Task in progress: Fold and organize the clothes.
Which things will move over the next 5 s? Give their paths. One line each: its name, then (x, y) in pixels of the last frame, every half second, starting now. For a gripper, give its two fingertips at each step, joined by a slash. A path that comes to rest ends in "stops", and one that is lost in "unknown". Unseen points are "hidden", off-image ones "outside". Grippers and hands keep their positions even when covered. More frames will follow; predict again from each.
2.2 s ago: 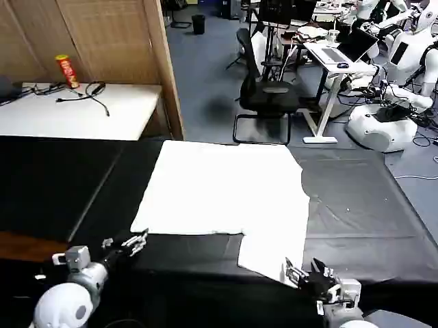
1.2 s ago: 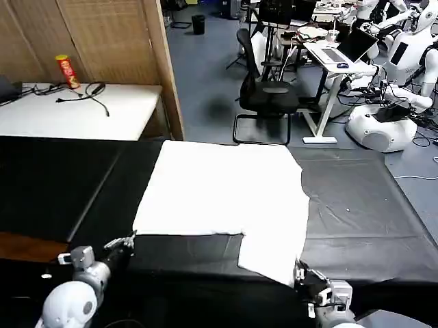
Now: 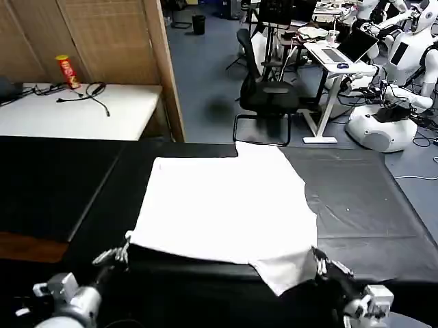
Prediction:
white T-shirt: (231, 213) (229, 195) (227, 189) (227, 186) (226, 186) (226, 186) (226, 186) (223, 189) (220, 200) (217, 211) (215, 215)
robot's left gripper: (133, 232)/(133, 232) (134, 208)/(134, 208) (134, 200)/(134, 200) (132, 193)/(153, 192) (133, 211)/(154, 210) (138, 215)/(153, 214) (145, 217)/(145, 217) (140, 220)/(140, 220) (132, 233)/(132, 233) (126, 254)/(126, 254) (106, 252)/(130, 260)
robot's right gripper: (314, 228)/(314, 228) (300, 200)/(300, 200) (296, 189)/(296, 189) (283, 190)/(303, 187) (289, 210)/(311, 203) (292, 218)/(304, 214) (299, 217)/(300, 217) (309, 212)/(309, 212) (314, 230)/(314, 230) (310, 250)/(310, 250) (299, 253)/(324, 248)

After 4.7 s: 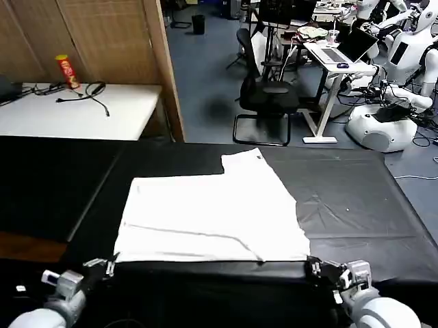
white T-shirt: (216, 215) (214, 216) (214, 216) (214, 216) (214, 216) (214, 215) (212, 210) (211, 218) (211, 226) stops
robot's left gripper: (111, 250)/(135, 258) (100, 248)/(126, 254) (102, 186)/(125, 185) (124, 175)/(143, 173) (137, 177)/(141, 177) (142, 178)/(142, 178) (139, 169)/(139, 169) (136, 183)/(136, 183) (126, 204)/(126, 204) (114, 221)/(137, 225) (114, 218)/(137, 221)
robot's right gripper: (297, 255)/(320, 250) (293, 244)/(318, 238) (284, 179)/(305, 175) (264, 158)/(283, 155) (259, 162)/(273, 160) (264, 161)/(264, 161) (273, 150)/(273, 150) (289, 177)/(289, 177) (287, 203)/(287, 203) (277, 222)/(297, 213) (284, 205)/(305, 198)

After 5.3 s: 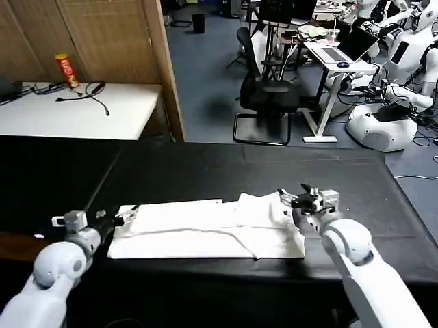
white T-shirt: (211, 229) (211, 229) (215, 225) (218, 223) (218, 223) (209, 223) (186, 222) (164, 221) (187, 221) (197, 222) (203, 223)
robot's left gripper: (120, 206)/(141, 205) (132, 207)/(132, 207) (139, 199)/(139, 199) (133, 189)/(153, 190) (123, 201)/(144, 200) (139, 214)/(139, 214) (140, 217)/(140, 217) (84, 208)/(84, 208) (152, 206)/(152, 206) (213, 208)/(213, 208) (225, 209)/(246, 212)
robot's right gripper: (279, 185)/(300, 181) (280, 189)/(281, 188) (289, 187)/(289, 187) (283, 185)/(304, 184) (287, 185)/(309, 182) (282, 185)/(304, 181) (281, 185)/(303, 181) (279, 185)/(302, 182) (287, 187)/(310, 185) (295, 193)/(319, 191) (292, 195)/(316, 192)

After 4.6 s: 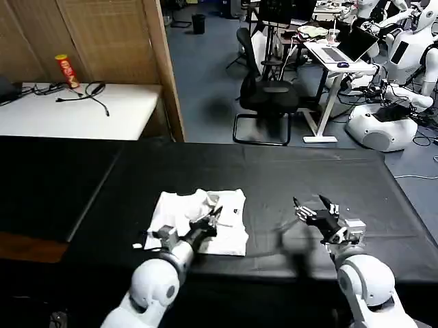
white T-shirt: (198, 222) (204, 223) (204, 223) (204, 223) (204, 223) (204, 223) (159, 210) (115, 197) (141, 208) (177, 221) (177, 221)
robot's left gripper: (220, 208)/(220, 208) (228, 208)/(249, 211) (216, 195)/(238, 197) (161, 202)/(182, 203) (154, 210)/(173, 208) (168, 214)/(168, 214) (148, 202)/(148, 202) (89, 172)/(89, 172) (168, 190)/(191, 197) (199, 198)/(222, 206) (179, 201)/(202, 207)
robot's right gripper: (296, 193)/(319, 192) (291, 196)/(314, 193) (266, 200)/(288, 195) (242, 208)/(262, 199) (251, 206)/(272, 198) (253, 200)/(275, 192) (259, 200)/(281, 193) (256, 200)/(278, 194) (257, 207)/(280, 202) (238, 215)/(259, 212) (222, 220)/(228, 219)

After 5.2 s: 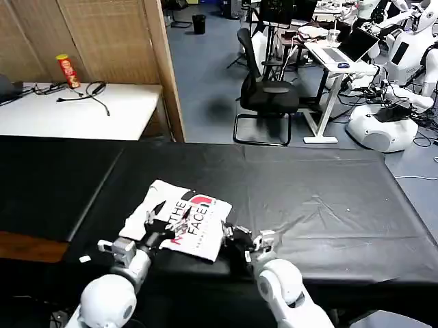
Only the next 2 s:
white T-shirt: (177, 221) (220, 214) stops
robot's left gripper: (173, 202)/(197, 207) (160, 207)/(184, 211) (154, 211)/(178, 214) (147, 225)/(172, 228) (131, 256)/(157, 257)
robot's right gripper: (223, 221)/(224, 221) (250, 204)/(255, 203) (270, 199)/(291, 190) (289, 219)/(316, 213) (302, 268)/(332, 268)

